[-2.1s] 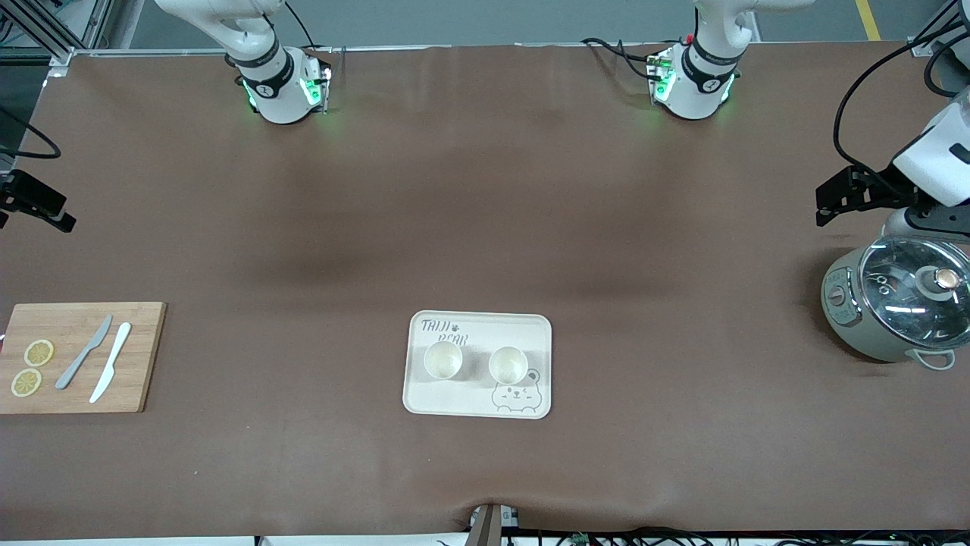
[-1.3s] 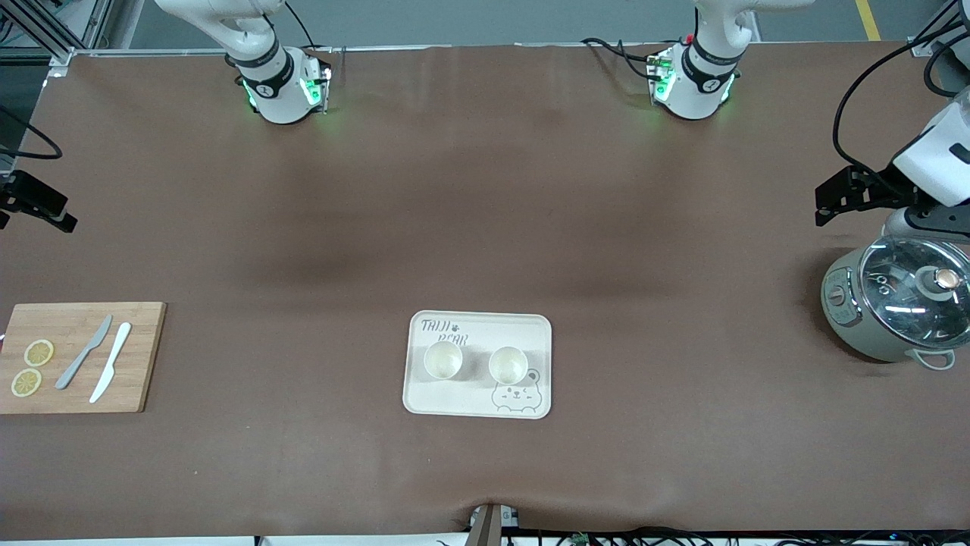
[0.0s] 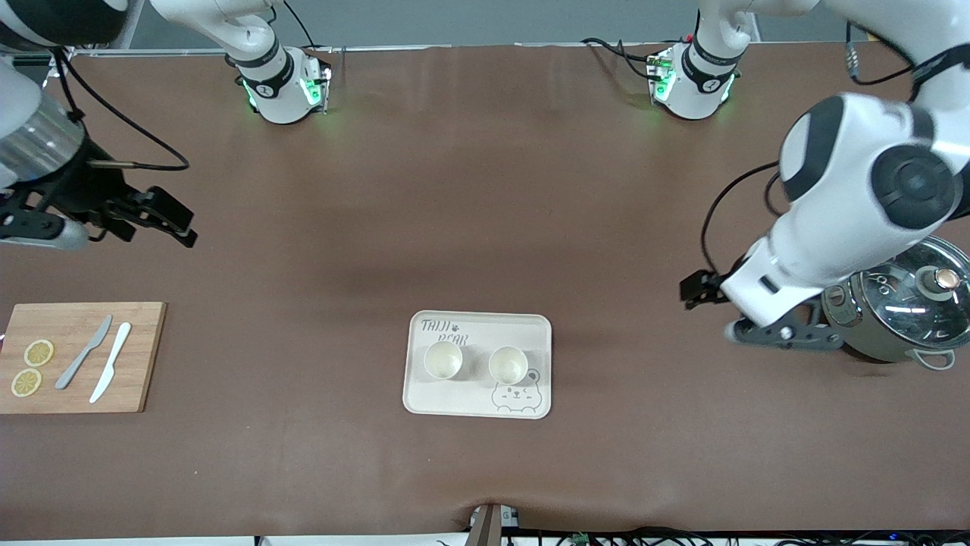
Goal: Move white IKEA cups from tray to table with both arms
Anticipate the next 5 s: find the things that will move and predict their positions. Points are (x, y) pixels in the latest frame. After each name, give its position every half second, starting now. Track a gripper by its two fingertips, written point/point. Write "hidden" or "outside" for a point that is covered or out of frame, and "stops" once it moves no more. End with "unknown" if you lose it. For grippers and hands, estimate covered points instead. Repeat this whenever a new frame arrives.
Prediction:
robot's left gripper: (687, 306)/(745, 311) (615, 355)/(668, 357) (573, 370)/(623, 373) (537, 368)/(583, 372) (512, 358)/(557, 362) (507, 361)/(551, 366) (506, 365)/(549, 369) (509, 370)/(546, 371) (514, 366)/(518, 366) (518, 369)/(520, 369) (539, 371)/(541, 370)
robot's right gripper: (137, 237)/(193, 242) (181, 245)/(237, 251) (180, 245)/(235, 252) (182, 247)/(237, 254) (191, 246)/(246, 253) (191, 249)/(247, 256) (190, 254)/(245, 260) (187, 254)/(242, 261) (185, 255)/(241, 262) (186, 257)/(242, 263) (218, 263)/(274, 270)

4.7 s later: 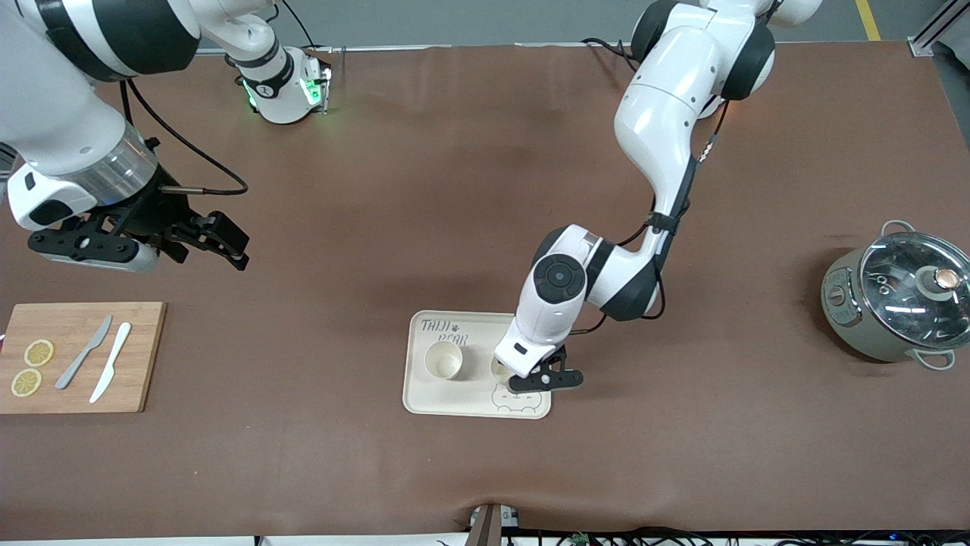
white cup: (509, 364) (533, 361) (575, 337) (618, 312) (656, 281) (669, 268) (680, 268) (691, 268) stops
robot's left gripper: (524, 370)/(525, 369) (550, 362)/(552, 362) (590, 342)/(592, 342) (636, 315)/(637, 315) (675, 286)/(677, 286) (688, 271)/(689, 272) (698, 273)/(699, 273) (716, 271)/(717, 271) (714, 276)/(715, 276) stops
robot's right gripper: (187, 258)/(243, 265) (245, 272)/(300, 278) (312, 309)/(366, 314) (365, 339)/(414, 342) (388, 343)/(436, 344) (392, 356)/(438, 357) (384, 365)/(430, 366) (392, 366)/(436, 368) (395, 364)/(439, 365) (397, 360)/(439, 361) (402, 359)/(444, 360)

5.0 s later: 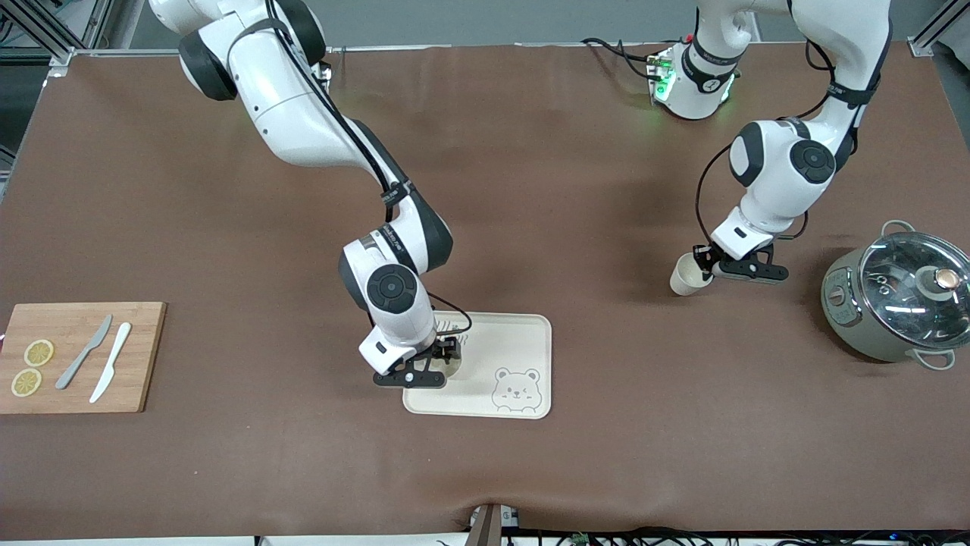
white cup: (443, 359) (443, 359) (444, 357) (443, 354) (433, 350) (422, 346) (385, 339) (312, 328) (248, 310) (217, 307) (196, 310)
robot's left gripper: (706, 278)/(707, 278) (702, 277)/(703, 278) (690, 275)/(713, 278) (683, 272)/(722, 277) (683, 272)/(722, 278) (686, 271)/(726, 278) (694, 258)/(738, 265) (717, 256)/(765, 263) (740, 258)/(792, 264) (771, 254)/(825, 258) (787, 250)/(843, 252)
robot's right gripper: (403, 359)/(445, 359) (408, 360)/(448, 360) (423, 361)/(438, 361) (431, 361)/(432, 361) (432, 361)/(434, 361) (425, 352)/(426, 352) (369, 343)/(371, 343) (292, 333)/(294, 333) (232, 315)/(234, 314) (163, 299)/(165, 298) (130, 306)/(132, 306)

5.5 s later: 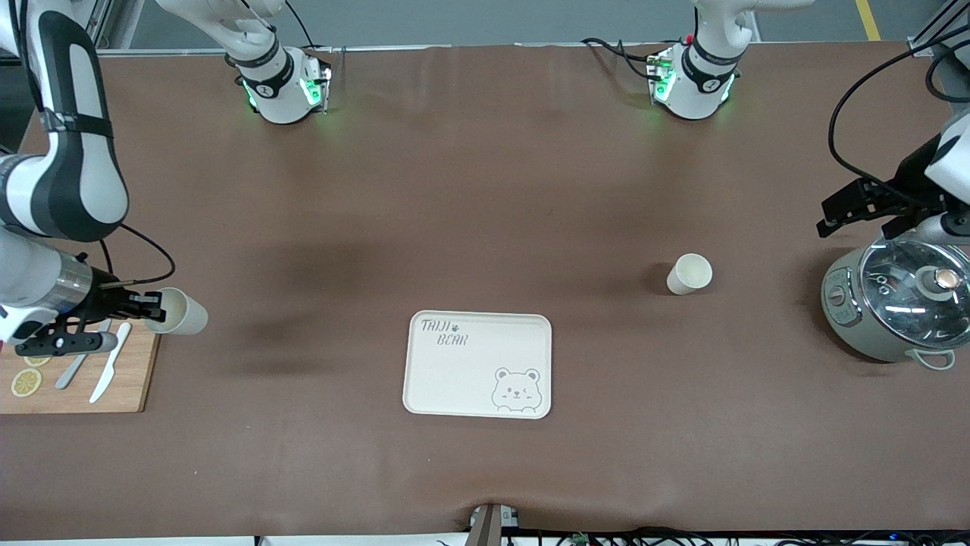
white cup: (177, 312) (200, 321) (220, 330) (230, 336) (235, 339) stops
robot's left gripper: (821, 233)/(881, 235) (826, 222)/(889, 225) (834, 223)/(899, 226) (845, 225)/(912, 227) (852, 227)/(922, 229) (841, 211)/(909, 213) stops
robot's right gripper: (160, 317)/(161, 316) (187, 325)/(189, 325) (206, 332)/(207, 332) (216, 338)/(217, 338) (220, 341)/(222, 341) (227, 345)/(229, 345) (220, 346)/(235, 344) (204, 346)/(244, 342) (194, 344)/(235, 339) (167, 326)/(211, 319) (116, 299)/(168, 290)

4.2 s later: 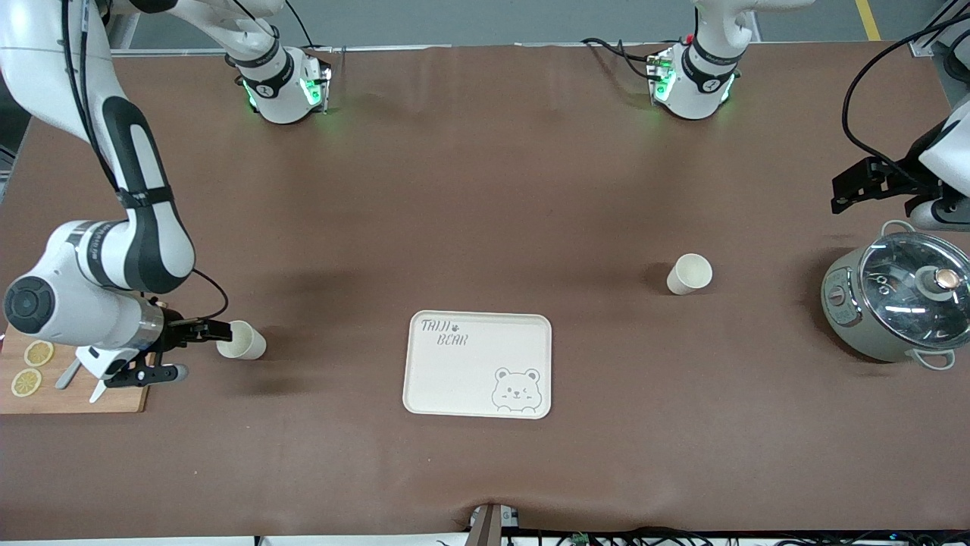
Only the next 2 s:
robot's right gripper: (186, 341)/(228, 336) (146, 314)/(194, 306) (88, 277)/(144, 268) (14, 211)/(79, 204) (17, 197)/(81, 192)

